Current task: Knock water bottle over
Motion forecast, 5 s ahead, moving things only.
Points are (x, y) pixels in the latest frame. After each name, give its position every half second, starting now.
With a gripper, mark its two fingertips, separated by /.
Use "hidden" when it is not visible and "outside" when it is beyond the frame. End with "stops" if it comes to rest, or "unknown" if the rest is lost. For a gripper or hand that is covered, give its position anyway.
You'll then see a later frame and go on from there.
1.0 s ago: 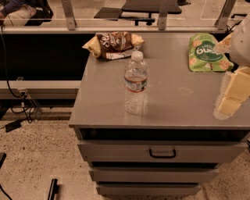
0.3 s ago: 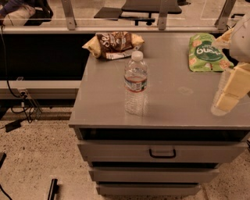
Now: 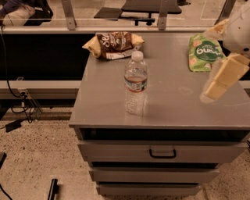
clear plastic water bottle: (136, 84) (136, 84) (136, 84) (136, 84) (136, 84) (136, 84) (136, 84) (135, 83) (134, 82) (137, 69) (147, 51)
robot gripper with yellow fingers: (205, 98)/(204, 34) (179, 85)/(179, 25) (158, 78)/(153, 23) (151, 83)/(145, 32) (143, 88)/(136, 41) (144, 93)/(136, 45) (142, 93)/(133, 47) (137, 89)/(129, 52) (129, 80)/(125, 60) (128, 67)/(126, 47) (132, 49)/(132, 31)

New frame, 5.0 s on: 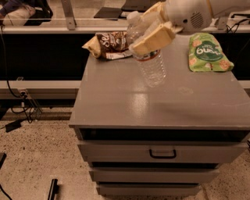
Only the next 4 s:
clear plastic water bottle: (147, 51) (154, 49) (160, 56) (153, 68) (146, 79) (141, 87) (140, 90) (139, 92) (142, 93)
robot gripper with yellow fingers: (132, 49)/(132, 31) (137, 46)/(136, 31) (143, 54)/(140, 38) (137, 69)/(134, 52) (131, 83)/(127, 66) (127, 94)/(122, 76) (126, 101)/(120, 82) (128, 105)/(117, 77) (134, 109)/(116, 67)

